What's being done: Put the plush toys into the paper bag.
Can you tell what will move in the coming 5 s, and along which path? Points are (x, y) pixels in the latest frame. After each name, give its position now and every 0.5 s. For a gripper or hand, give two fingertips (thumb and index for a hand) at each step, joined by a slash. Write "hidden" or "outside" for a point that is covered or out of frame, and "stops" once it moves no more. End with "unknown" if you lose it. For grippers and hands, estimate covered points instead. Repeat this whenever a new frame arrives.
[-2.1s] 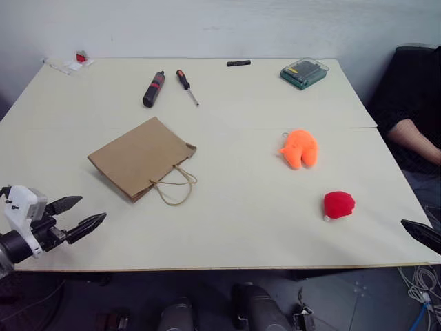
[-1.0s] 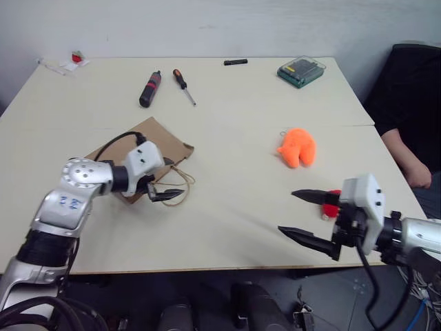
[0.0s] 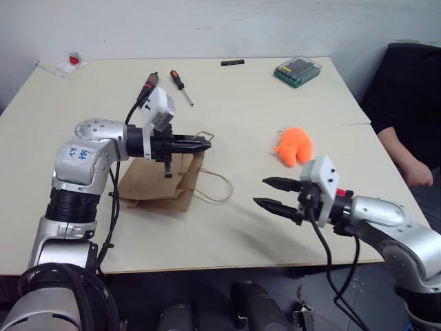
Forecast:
brown paper bag: (161, 179) (175, 182) (192, 187) (204, 174) (207, 174) (215, 166) (223, 181) (226, 177) (224, 180) (220, 178) (220, 179)
orange plush toy: (294, 146) (291, 145) (288, 144) (286, 143) (286, 143) (288, 143) (291, 144) (294, 145) (292, 143) (295, 144) (311, 165)
red plush toy: (334, 202) hidden hidden (326, 197) (327, 197) (329, 198) (331, 199) (334, 201) (332, 199) stops
left gripper: (210, 142)/(211, 146) (232, 142)/(232, 146) (257, 142)/(257, 146) (270, 139)/(270, 142) (257, 99)/(258, 102) (246, 113)/(247, 117) (245, 108)/(246, 112) (244, 115)/(245, 118) (247, 117)/(247, 120) (246, 116)/(246, 119) (250, 118)/(251, 121)
right gripper: (253, 199)/(262, 180) (225, 191)/(229, 181) (202, 191)/(204, 184) (184, 186)/(185, 179) (182, 188)/(185, 175) (197, 179)/(201, 169) (240, 186)/(242, 183) (314, 166)/(319, 162) (291, 141)/(297, 139) (298, 143)/(302, 140) (316, 160)/(329, 156)
human hand: (433, 182)/(424, 185) (433, 182)/(424, 185) (433, 182)/(424, 186) (439, 181)/(432, 186) (440, 180)/(434, 186) (440, 181)/(437, 186) (440, 182)/(437, 188) (440, 185)/(435, 192) (440, 181)/(435, 186) (440, 181)/(434, 186) outside

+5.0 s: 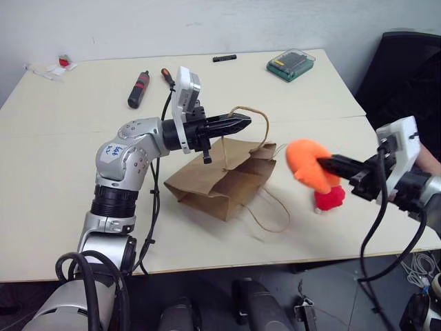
brown paper bag: (220, 179) (222, 176) (208, 172) (210, 165) (207, 165) (207, 165) (202, 165) (197, 161) (197, 160) (196, 160) (205, 156)
orange plush toy: (311, 165) (255, 178) (224, 176) (222, 174) (219, 174) (218, 174) (215, 173) (210, 167) (211, 169) (211, 168) (218, 164)
red plush toy: (329, 198) (331, 199) hidden hidden (331, 197) (312, 186) (238, 153) (218, 143) (217, 145) (217, 145) (224, 142)
left gripper: (250, 118)/(251, 121) (258, 118)/(258, 122) (260, 115)/(261, 118) (247, 104)/(248, 107) (240, 103)/(241, 106) (242, 104)/(243, 107) (245, 106)/(246, 110) (244, 108)/(244, 111) (229, 105)/(229, 108) (228, 105)/(229, 108) (229, 97)/(230, 101)
right gripper: (316, 160)/(329, 156) (257, 171)/(263, 166) (221, 168)/(228, 164) (257, 179)/(276, 164) (334, 197)/(342, 196) (311, 186)/(316, 183) (241, 153)/(247, 150) (219, 142)/(228, 140) (237, 156)/(255, 154) (257, 185)/(263, 183) (250, 169)/(253, 167)

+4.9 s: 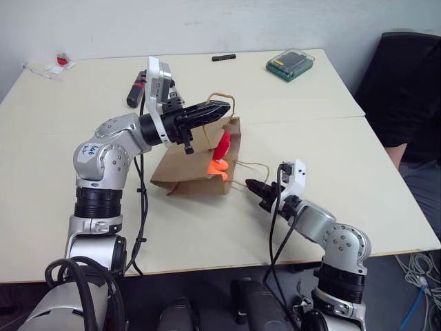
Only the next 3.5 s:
brown paper bag: (198, 160) (233, 141) (232, 139) (230, 140) (236, 140) (238, 138) (240, 141) (261, 176)
orange plush toy: (213, 169) (237, 144) (231, 142) (228, 143) (234, 143) hidden hidden hidden
red plush toy: (220, 146) (239, 128) (232, 131) (229, 132) (234, 132) (232, 130) hidden hidden
left gripper: (229, 103)/(230, 107) (228, 72)/(230, 75) (222, 81)/(226, 85) (182, 128)/(196, 148) (194, 148)/(211, 172) (213, 137)/(234, 157) (223, 141)/(228, 145) (234, 166)/(236, 170)
right gripper: (245, 181)/(249, 179) (268, 120)/(272, 117) (256, 125)/(263, 119) (267, 162)/(286, 146) (247, 171)/(258, 161) (226, 163)/(229, 160) (236, 165)/(239, 163) (331, 219)/(343, 200)

